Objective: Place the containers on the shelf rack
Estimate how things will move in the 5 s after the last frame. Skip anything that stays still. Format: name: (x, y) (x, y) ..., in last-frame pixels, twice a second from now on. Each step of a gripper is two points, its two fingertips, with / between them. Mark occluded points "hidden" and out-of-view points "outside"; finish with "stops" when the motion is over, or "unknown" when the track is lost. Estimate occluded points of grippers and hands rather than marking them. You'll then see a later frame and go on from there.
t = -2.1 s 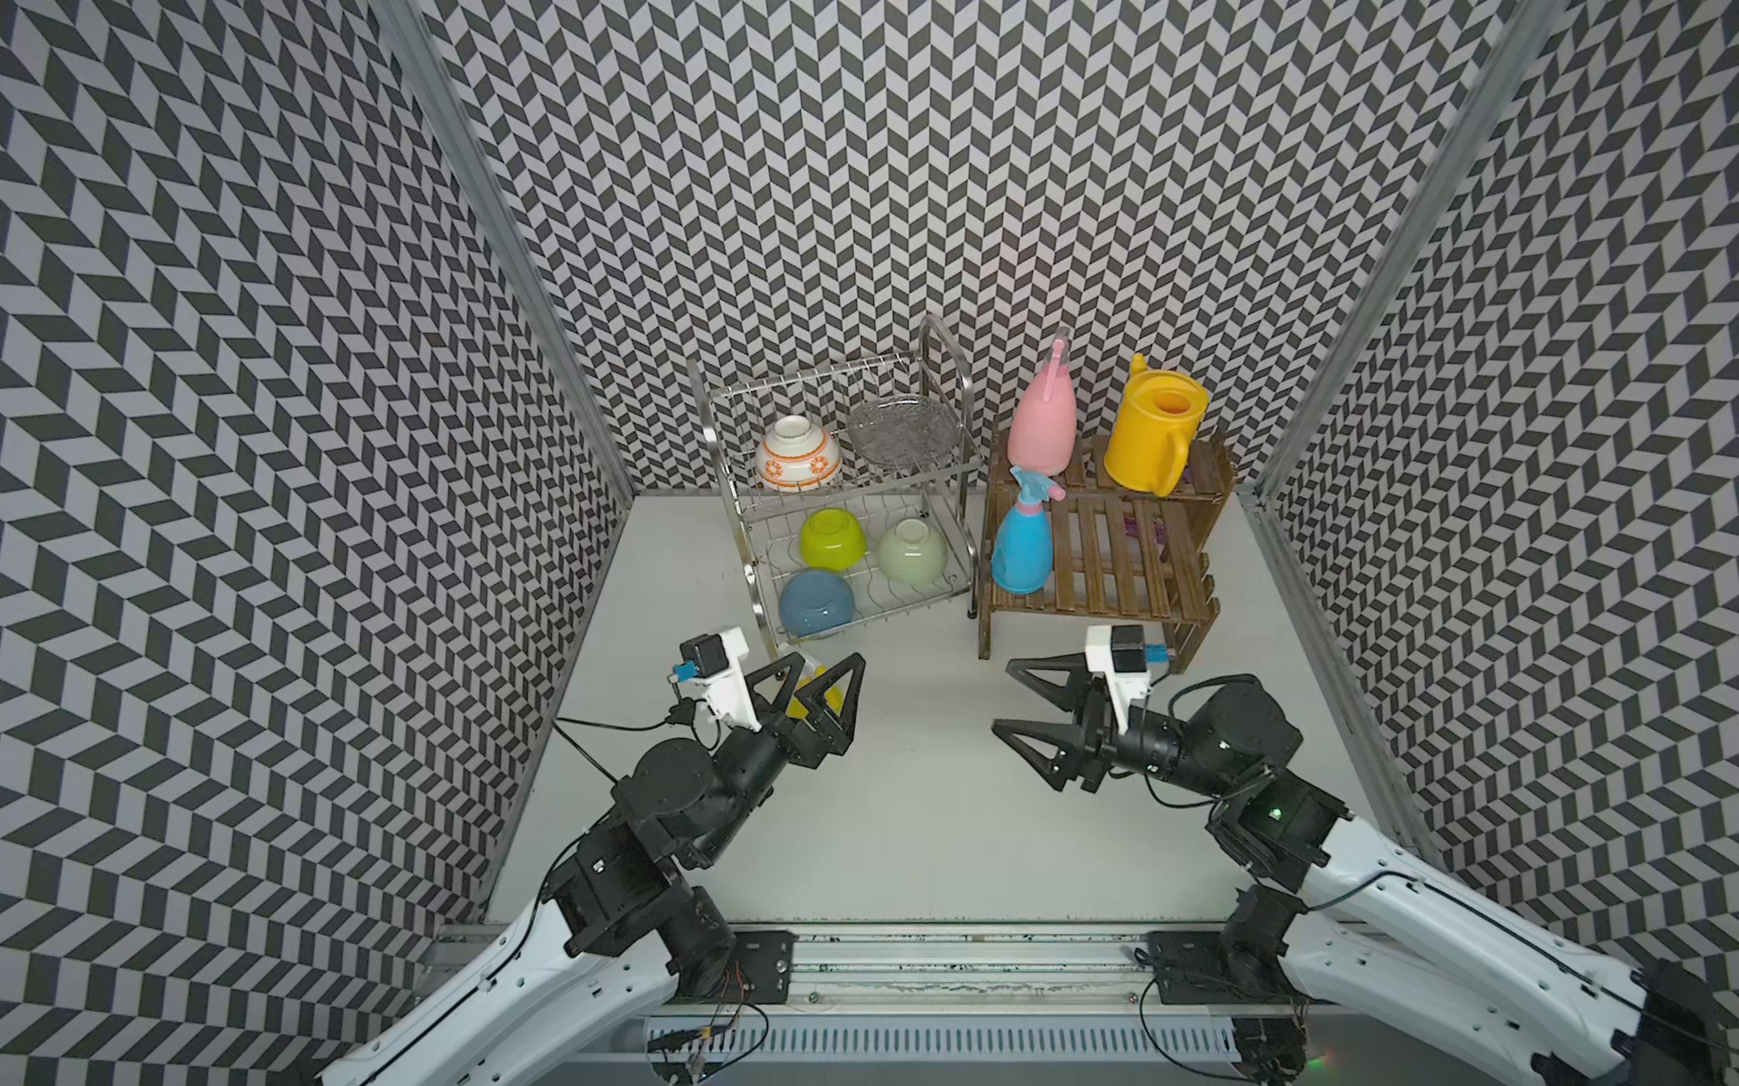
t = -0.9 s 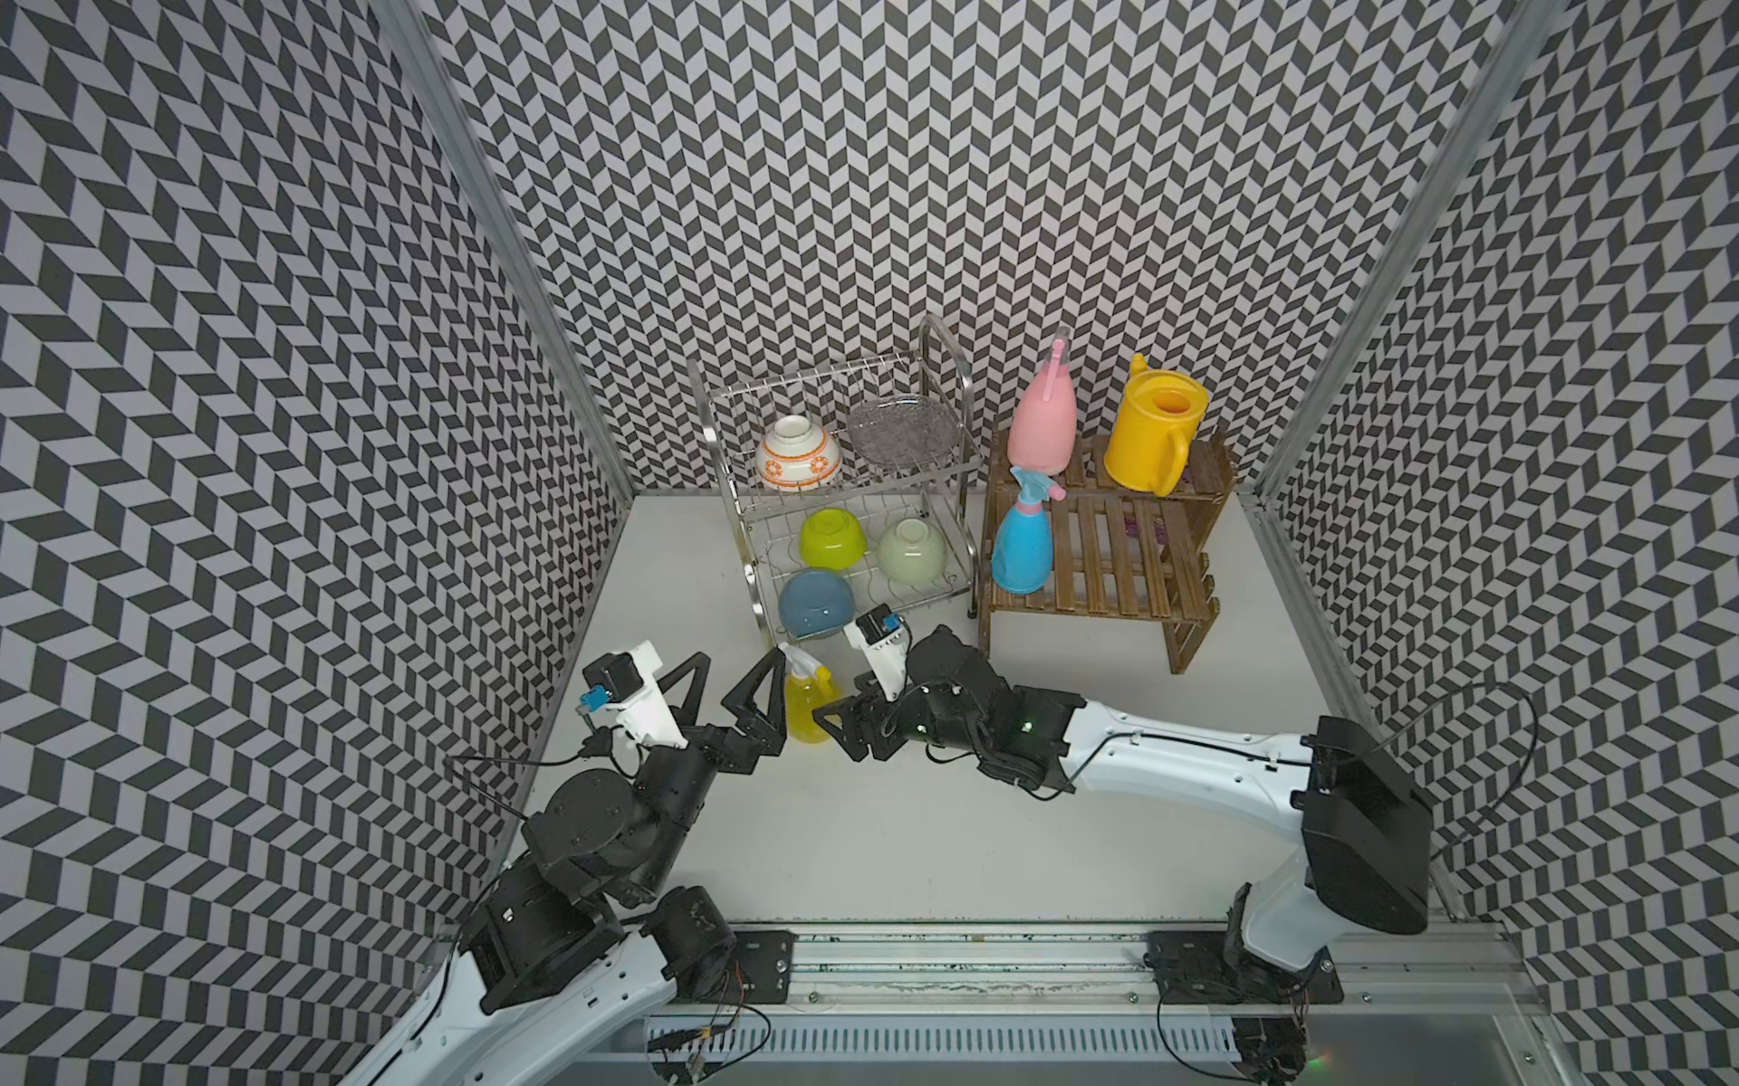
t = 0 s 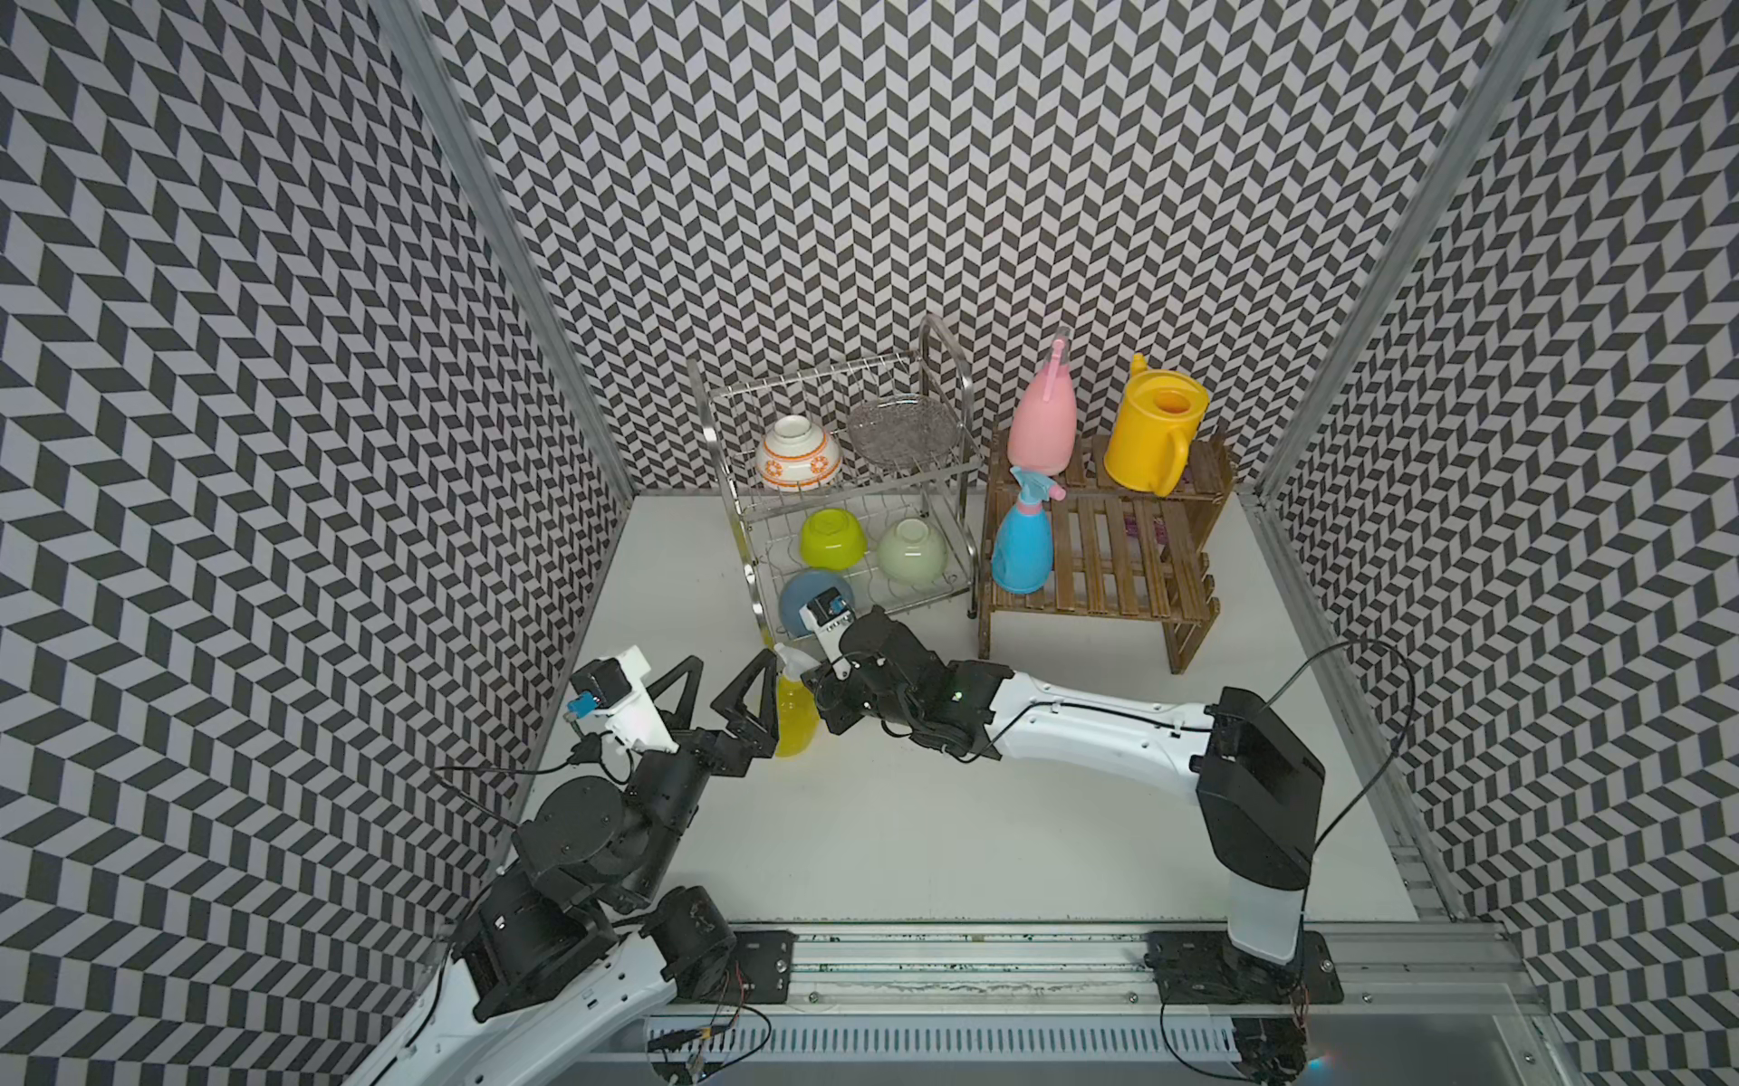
yellow spray bottle: (791, 706) (866, 697) (941, 687) (982, 702) (972, 753) (970, 764) (970, 765) (970, 766) (970, 768) (967, 768) (983, 750)
robot's left gripper: (700, 658)/(771, 653) (705, 656)/(778, 652) (768, 630)/(839, 657) (916, 662)/(957, 753) (973, 711)/(985, 788) (992, 727)/(998, 786) (998, 733)/(1003, 781) (1000, 735)/(1004, 778) (1003, 748)/(1006, 771) (998, 743)/(1000, 764) (990, 711)/(997, 730)
robot's right gripper: (803, 675)/(813, 668) (847, 688)/(855, 681) (1013, 683)/(1018, 671) (1032, 722)/(1034, 708) (1026, 759)/(1026, 745) (1026, 764)/(1026, 750) (1024, 767)/(1024, 752) (1024, 768)/(1023, 753) (1024, 771)/(1023, 756) (1031, 776)/(1035, 713) (1153, 677)/(1206, 614)

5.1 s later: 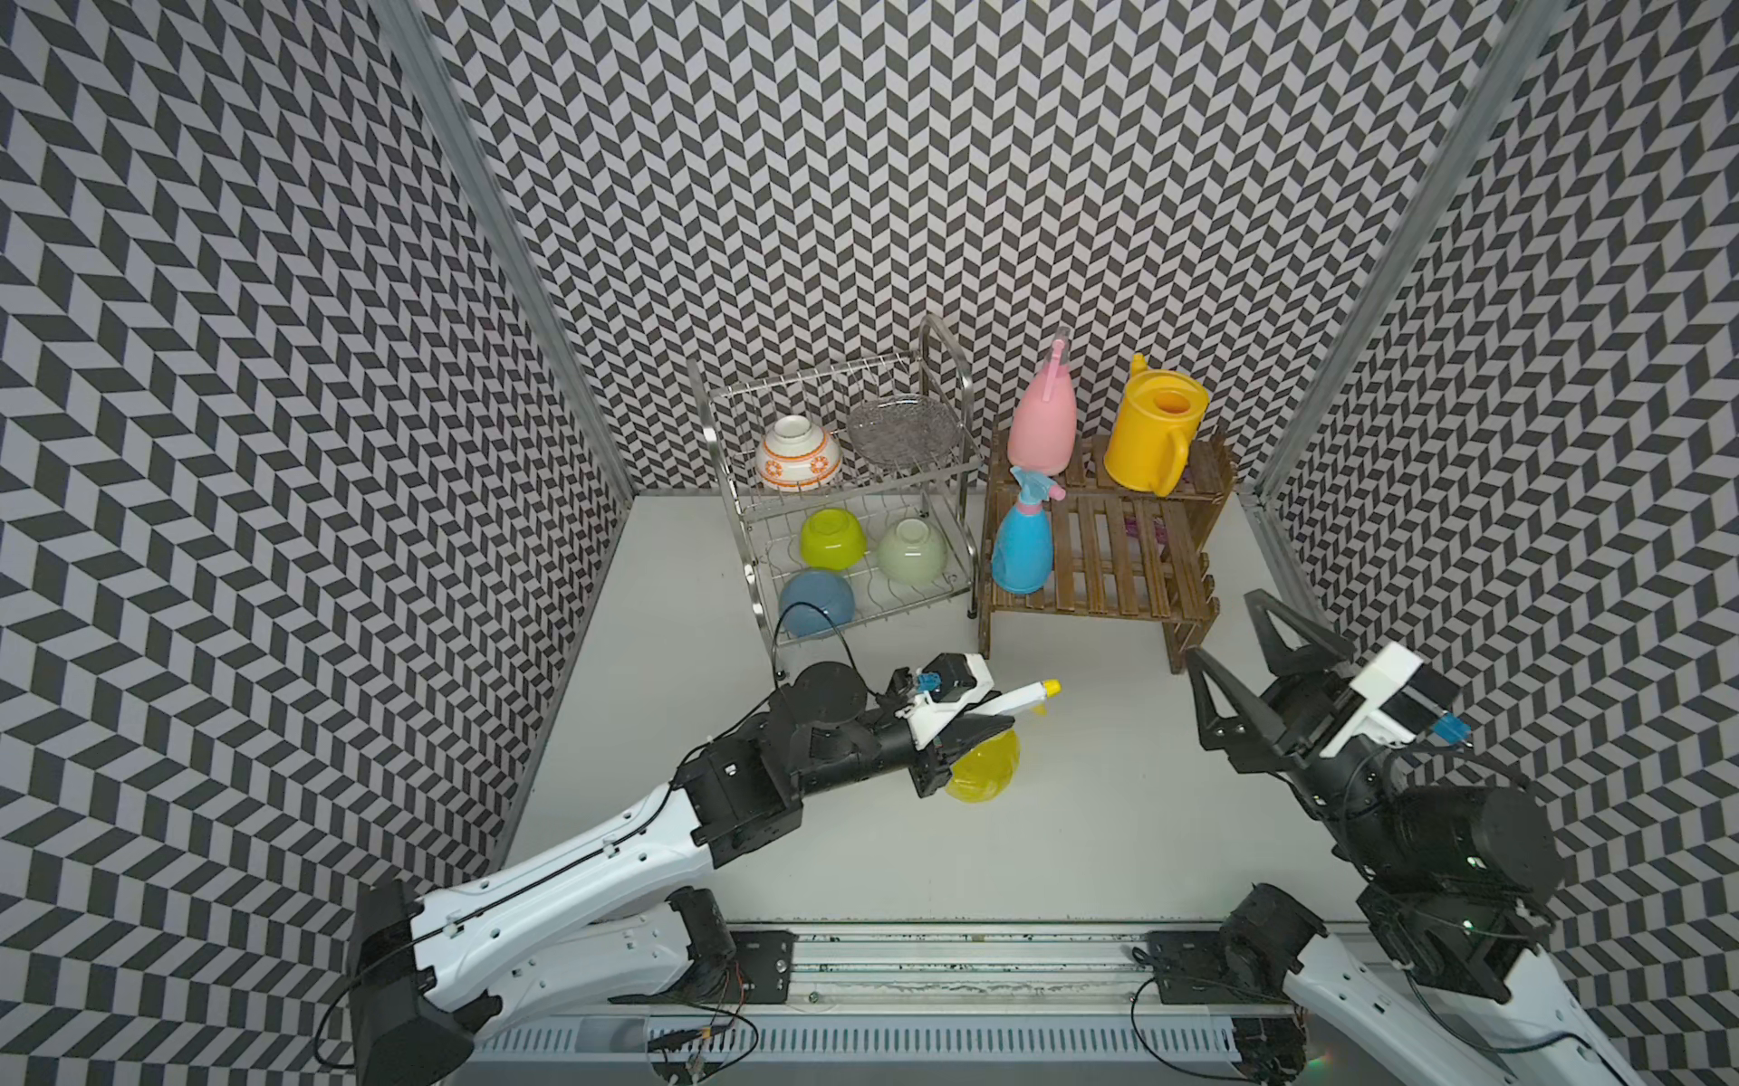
yellow spray bottle: (986, 747) (1087, 676) (1157, 603) (1151, 548) stops
robot's left gripper: (1001, 700)/(1010, 718) (1098, 618)/(1110, 632) (1169, 546)/(1183, 558) (1175, 495)/(1187, 507) (1169, 496)/(1181, 508) (1167, 501)/(1178, 512) (1153, 491)/(1184, 523) (1144, 485)/(1194, 532) (1150, 463)/(1209, 517) (1105, 469)/(1169, 538) (968, 544)/(1036, 614)
robot's right gripper: (1189, 646)/(1246, 595) (1303, 592)/(1362, 578) (1348, 603)/(1410, 598) (1365, 610)/(1429, 606) (1361, 611)/(1427, 607) (1360, 611)/(1427, 607) (1358, 611)/(1426, 607) (1357, 611)/(1425, 607) (1352, 613)/(1422, 606) (1343, 616)/(1416, 607) (1309, 617)/(1380, 600)

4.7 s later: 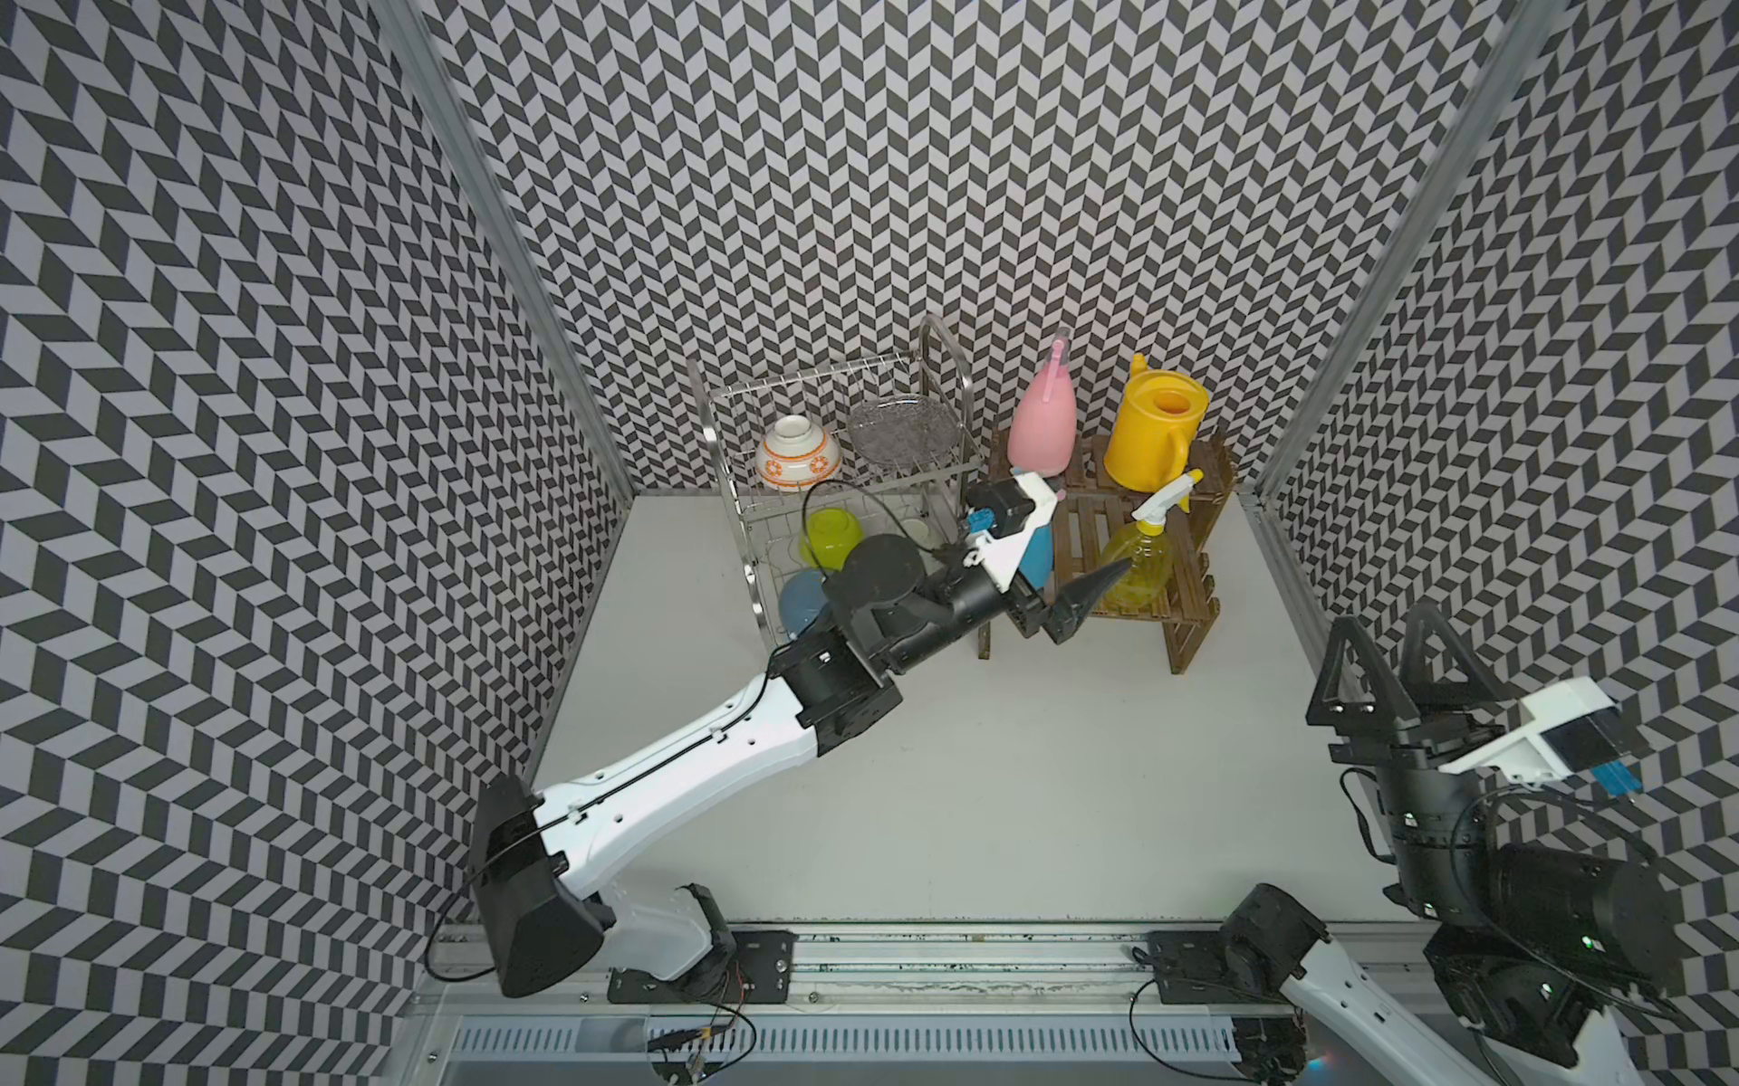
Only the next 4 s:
robot's left gripper: (1058, 482)/(1125, 557) (910, 587)/(978, 641) (782, 644)/(859, 657) (700, 657)/(780, 648) (697, 660)/(768, 655) (701, 623)/(769, 622) stops
robot's right gripper: (1338, 617)/(1410, 606) (1251, 614)/(1322, 592) (1126, 626)/(1194, 607) (1122, 639)/(1188, 634) (1162, 642)/(1232, 652) (1183, 659)/(1255, 679) (1179, 643)/(1250, 666) (1160, 615)/(1231, 624) (1154, 614)/(1224, 622)

